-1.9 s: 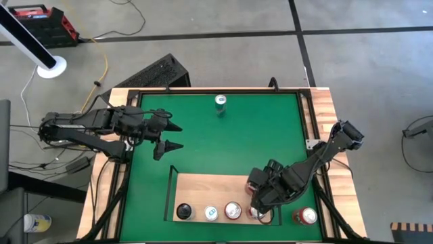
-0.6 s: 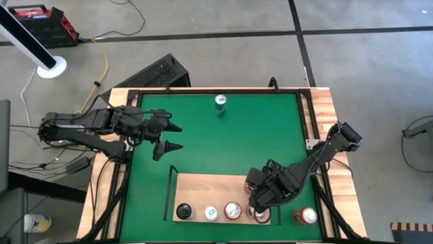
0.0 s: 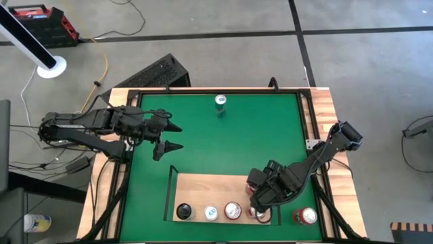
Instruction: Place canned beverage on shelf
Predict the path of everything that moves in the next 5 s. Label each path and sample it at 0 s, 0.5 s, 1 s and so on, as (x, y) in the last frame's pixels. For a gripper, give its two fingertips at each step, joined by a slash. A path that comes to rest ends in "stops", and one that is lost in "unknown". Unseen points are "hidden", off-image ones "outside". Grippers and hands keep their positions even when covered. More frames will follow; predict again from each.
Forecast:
red soda can: (304, 216) (304, 216) (304, 216) (304, 216) hidden hidden (304, 216) (304, 216) (302, 216) (301, 203) (294, 184)
robot's right gripper: (255, 193)/(261, 180) (254, 194)/(261, 178) (254, 190)/(261, 174) (267, 208)/(275, 191) (307, 227)/(313, 208) (313, 227)/(315, 208) (311, 222)/(319, 207) (305, 227)/(316, 215) (301, 225)/(312, 213) (303, 217)/(314, 206) (295, 192)/(305, 182)

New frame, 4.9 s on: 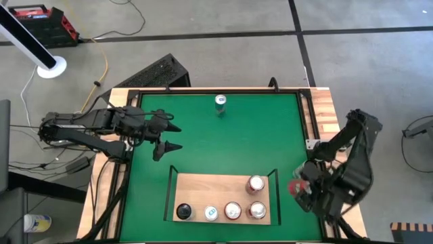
red soda can: (254, 185) (251, 183) (247, 181) (244, 179) stops
red soda can: (299, 186) (272, 176) (246, 167) (219, 157) (214, 178) (217, 179) (220, 183) stops
wooden shelf with black handles: (223, 198) (220, 197) (217, 197) stops
red soda can: (233, 211) (230, 209) (227, 208) stops
red soda can: (256, 211) (253, 208) (250, 206) (248, 203) stops
robot's left gripper: (181, 131)/(183, 146) (182, 130)/(182, 146) (180, 132)/(181, 147) (182, 133)/(183, 148) (187, 138)/(189, 152) stops
robot's right gripper: (300, 197)/(312, 187) (272, 160)/(283, 150) (241, 137)/(249, 127) (223, 162)/(227, 148) (221, 183)/(219, 167) (226, 185)/(223, 170) (228, 190)/(224, 174) stops

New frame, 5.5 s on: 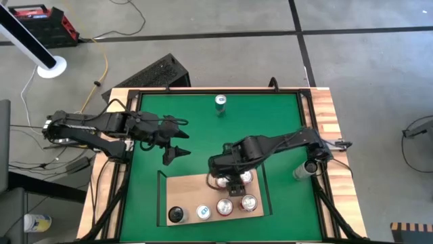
red soda can: (248, 203) (248, 203) (248, 203) (248, 203) (248, 203) (247, 209) (247, 212) stops
robot's right gripper: (229, 186)/(227, 167) (256, 167)/(259, 149) (259, 148)/(261, 144) (257, 153)/(257, 153) (258, 159)/(258, 159) (260, 167)/(260, 167) (262, 172)/(262, 171) (256, 151)/(256, 151) (241, 176)/(241, 176) (233, 180)/(233, 180) (233, 180)/(233, 179)

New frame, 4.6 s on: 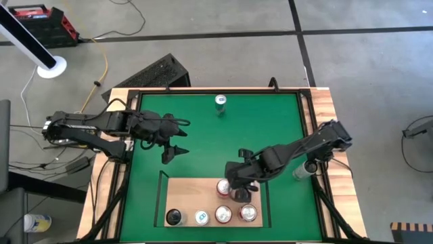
robot's right gripper: (234, 180)/(234, 180) (233, 180)/(233, 179) (233, 180)/(233, 179) (233, 182)/(233, 182) (234, 178)/(234, 177) (230, 174)/(230, 174) (229, 177)/(229, 177) (227, 181)/(227, 180) (229, 176)/(229, 175) (245, 179)/(245, 178) (243, 179)/(243, 179)

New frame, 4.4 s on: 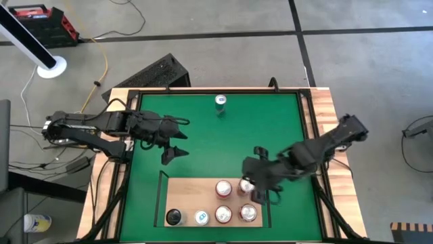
robot's left gripper: (187, 139)/(189, 153) (190, 138)/(192, 152) (209, 106)/(213, 119) (218, 91)/(225, 103) (217, 90)/(225, 101) (215, 90)/(223, 101) (193, 83)/(202, 96) (158, 101)/(164, 114) (147, 109)/(153, 118) (154, 107)/(161, 116) (157, 107)/(164, 116)
robot's right gripper: (242, 179)/(242, 179) (245, 178)/(245, 178) (239, 184)/(239, 184) (242, 191)/(242, 191) (242, 191)/(242, 191) (241, 189)/(241, 189) (234, 174)/(234, 173) (218, 130)/(218, 130) (216, 98)/(218, 97) (215, 95)/(222, 89) (215, 97)/(222, 91)

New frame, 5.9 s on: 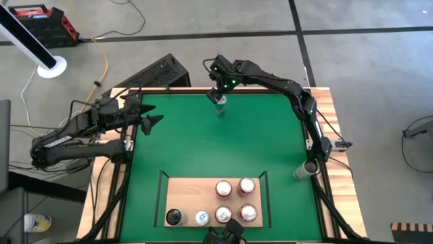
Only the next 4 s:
slim green can: (221, 106) (221, 106) (221, 106) (220, 106) (219, 109) (218, 113) (210, 147) (200, 177) (198, 185)
robot's left gripper: (157, 107)/(164, 116) (157, 107)/(164, 116) (157, 107)/(164, 116) (157, 108)/(164, 117) (157, 109)/(164, 118) (158, 110)/(164, 119) (160, 113)/(165, 123) stops
robot's right gripper: (212, 96)/(218, 90) (214, 99)/(224, 90) (215, 99)/(226, 91) (213, 107)/(224, 99) (214, 108)/(225, 100) (216, 110)/(224, 104) (208, 145)/(217, 137) (197, 180)/(205, 170) (200, 187)/(205, 174)

